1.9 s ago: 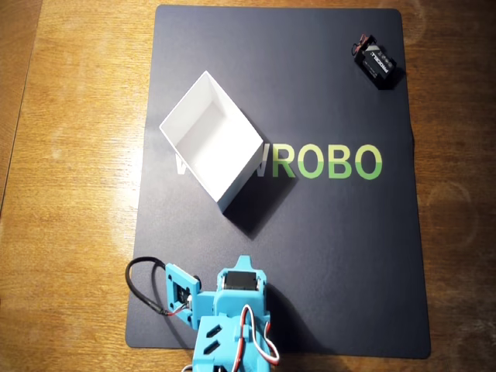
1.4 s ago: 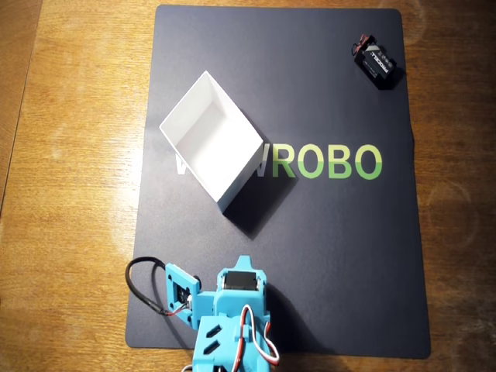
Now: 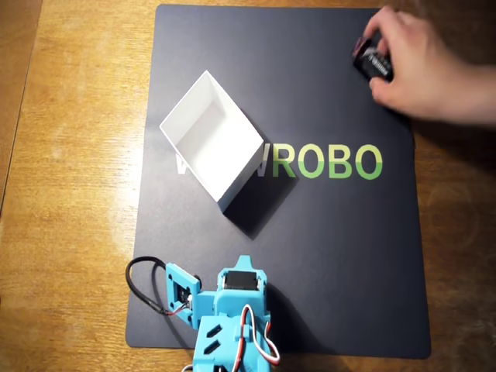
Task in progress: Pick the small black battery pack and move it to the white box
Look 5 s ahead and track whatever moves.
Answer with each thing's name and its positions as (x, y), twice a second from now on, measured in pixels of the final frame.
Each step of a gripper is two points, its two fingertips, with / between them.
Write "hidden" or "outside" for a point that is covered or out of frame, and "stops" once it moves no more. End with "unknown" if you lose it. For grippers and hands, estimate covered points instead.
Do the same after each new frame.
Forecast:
small black battery pack: (374, 63) (358, 89) (342, 114) (336, 125) (336, 125) (336, 125) hidden hidden hidden hidden hidden
blue robot gripper: (244, 257)/(244, 262) (244, 257)/(244, 262) (244, 257)/(244, 262) (247, 230)/(247, 236) (252, 185)/(251, 193) (256, 141)/(255, 150) (289, 129)/(285, 147) (330, 125)/(322, 154) (344, 123)/(335, 158) (340, 122)/(332, 159) (338, 122)/(330, 161)

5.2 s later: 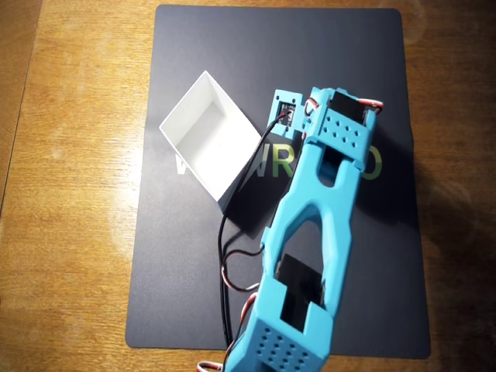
white open box: (212, 140) (213, 139) (210, 138) (208, 137) (206, 136) (207, 136) (207, 136) (207, 136) (207, 136) (202, 134) (198, 133)
blue robot gripper: (338, 122)/(330, 162) (337, 113)/(332, 152) (332, 130)/(326, 167) (329, 143)/(322, 178) (329, 149)/(321, 183) (335, 148)/(326, 182) (340, 148)/(331, 181) (337, 151)/(328, 184) (333, 152)/(323, 182) (319, 142)/(310, 171) (315, 138)/(305, 167)

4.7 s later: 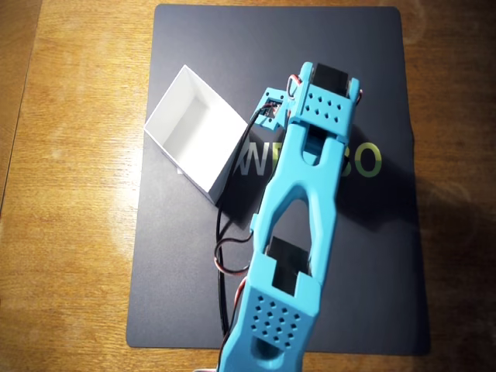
small black battery pack: hidden hidden hidden hidden (322, 163) (321, 166) hidden hidden hidden (191, 136) (198, 138)
blue robot gripper: (311, 137)/(301, 166) (318, 139)/(308, 167) (325, 140)/(314, 169) (330, 143)/(319, 172) (330, 150)/(320, 177) (329, 153)/(319, 180) (258, 109)/(245, 135) (177, 64)/(163, 89) (179, 102)/(181, 132) (184, 119)/(193, 148) (193, 123)/(203, 151)

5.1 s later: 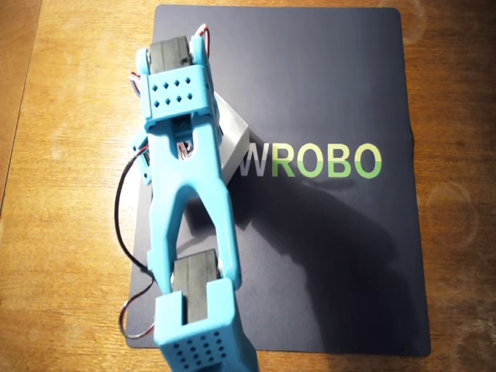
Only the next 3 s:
blue robot gripper: (196, 124)/(206, 151) (197, 121)/(208, 152) (190, 106)/(202, 146) (182, 92)/(188, 139) (193, 120)/(197, 175) (215, 164)/(215, 220) (233, 198)/(230, 250)

